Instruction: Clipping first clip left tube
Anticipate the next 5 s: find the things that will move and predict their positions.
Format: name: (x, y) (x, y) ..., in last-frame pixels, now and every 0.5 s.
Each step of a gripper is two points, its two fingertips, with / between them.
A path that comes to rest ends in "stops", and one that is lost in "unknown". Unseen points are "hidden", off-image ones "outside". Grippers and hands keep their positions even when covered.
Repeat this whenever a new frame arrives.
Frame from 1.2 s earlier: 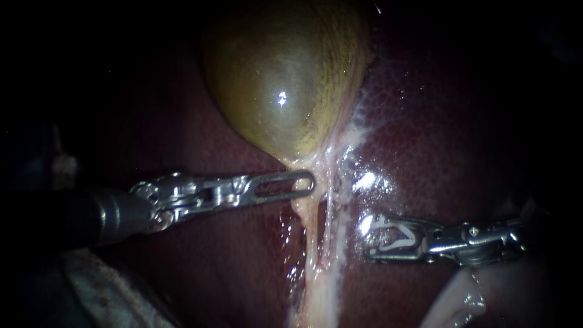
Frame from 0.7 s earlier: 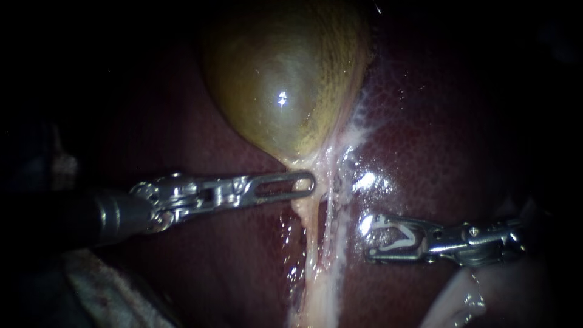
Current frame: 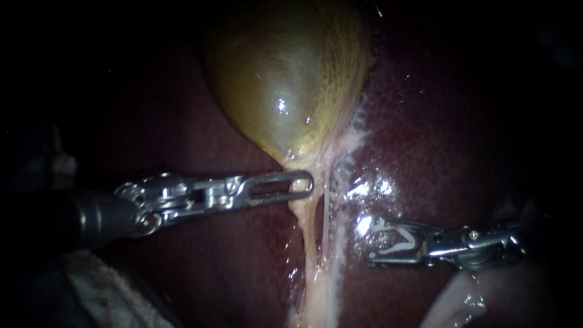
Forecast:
white surgical clip: (394, 239) (389, 243) (370, 250) (355, 250) (342, 249) (335, 249) (327, 249) (322, 254) (316, 259) (315, 262) (316, 264)
right gripper: (376, 220)/(367, 260) (371, 227)/(361, 266) (353, 232)/(341, 272) (339, 233)/(326, 272) (327, 233)/(312, 271) (320, 232)/(304, 269) (312, 233)/(297, 268) (307, 239)/(292, 271) (302, 245)/(288, 273) (299, 251)/(288, 269) (298, 255)/(291, 263)

